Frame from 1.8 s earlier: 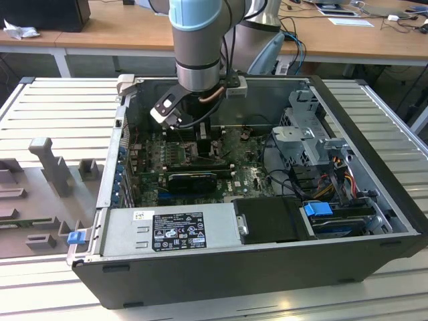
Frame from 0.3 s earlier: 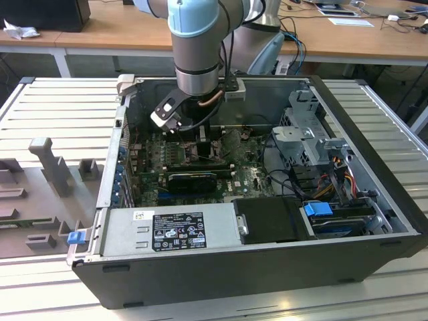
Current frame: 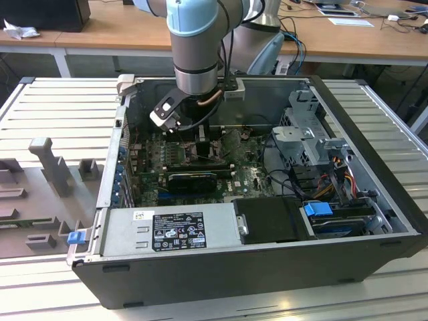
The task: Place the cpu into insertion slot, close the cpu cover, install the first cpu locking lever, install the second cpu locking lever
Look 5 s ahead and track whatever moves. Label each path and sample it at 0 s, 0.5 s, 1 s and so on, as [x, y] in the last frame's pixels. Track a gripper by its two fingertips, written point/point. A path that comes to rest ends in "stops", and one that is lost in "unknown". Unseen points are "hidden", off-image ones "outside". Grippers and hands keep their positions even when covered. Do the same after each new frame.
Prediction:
gripper: [203, 160]/[202, 147] [203, 160]/[202, 147] [203, 161]/[201, 148] [203, 161]/[202, 146] [205, 160]/[203, 145] [205, 160]/[203, 145] [205, 161]/[203, 145] [205, 158]/[203, 143] [205, 154]/[204, 147] [205, 149]/[205, 149] [205, 147]/[205, 147]

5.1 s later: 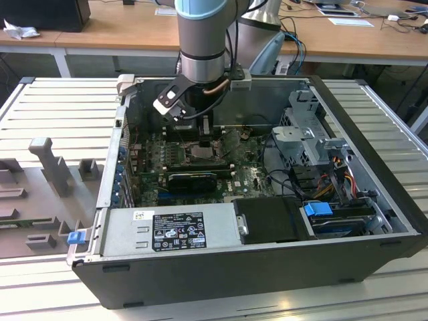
gripper: [205, 147]/[205, 147] [205, 146]/[205, 146] [208, 147]/[208, 146] [208, 146]/[208, 146] [208, 145]/[208, 145] [208, 145]/[208, 145] [208, 145]/[208, 144] [208, 144]/[208, 143] [210, 143]/[210, 143] [211, 140]/[211, 140] [213, 137]/[213, 137]

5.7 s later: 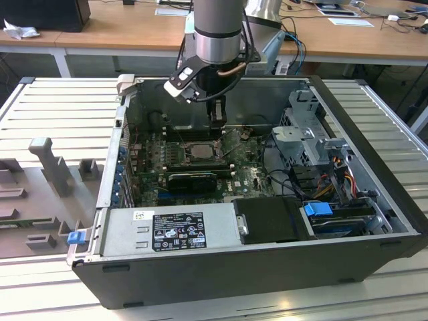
gripper: [215, 135]/[215, 135] [219, 135]/[219, 135] [221, 133]/[221, 133] [234, 133]/[234, 133] [239, 133]/[239, 133] [245, 135]/[245, 134] [248, 137]/[248, 137] [247, 138]/[246, 138] [245, 138]/[245, 138] stops

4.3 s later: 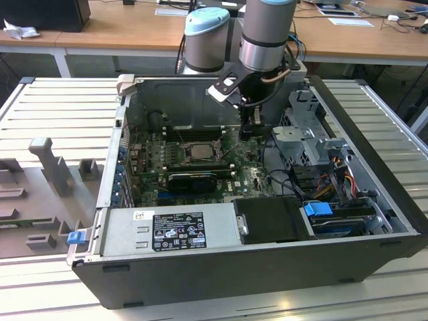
gripper: [244, 138]/[244, 138] [242, 138]/[242, 138] [240, 139]/[240, 138] [239, 139]/[239, 138] [238, 139]/[238, 138] [237, 139]/[237, 138] [236, 139]/[236, 138] [235, 139]/[235, 138] stops

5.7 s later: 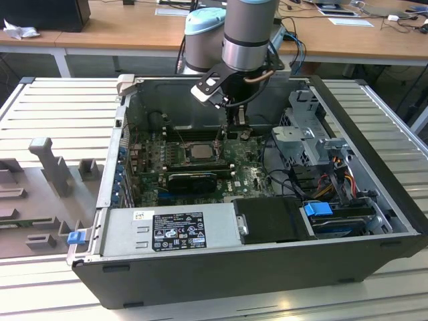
metal CPU socket cover: [219, 139] [219, 139] [219, 139] [218, 139] [218, 139] [218, 139] [217, 139] [217, 139] [216, 139] [212, 142] [202, 150]

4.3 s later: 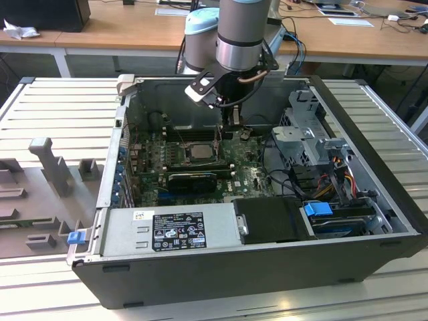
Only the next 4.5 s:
metal CPU socket cover: [216, 139] [206, 147] [202, 150] stops
gripper: [227, 139]/[227, 139] [226, 139]/[226, 139] [226, 139]/[225, 139] [224, 139]/[224, 139] [221, 139]/[221, 139] [213, 140]/[213, 140] [207, 140]/[207, 140] [204, 140]/[204, 140] stops

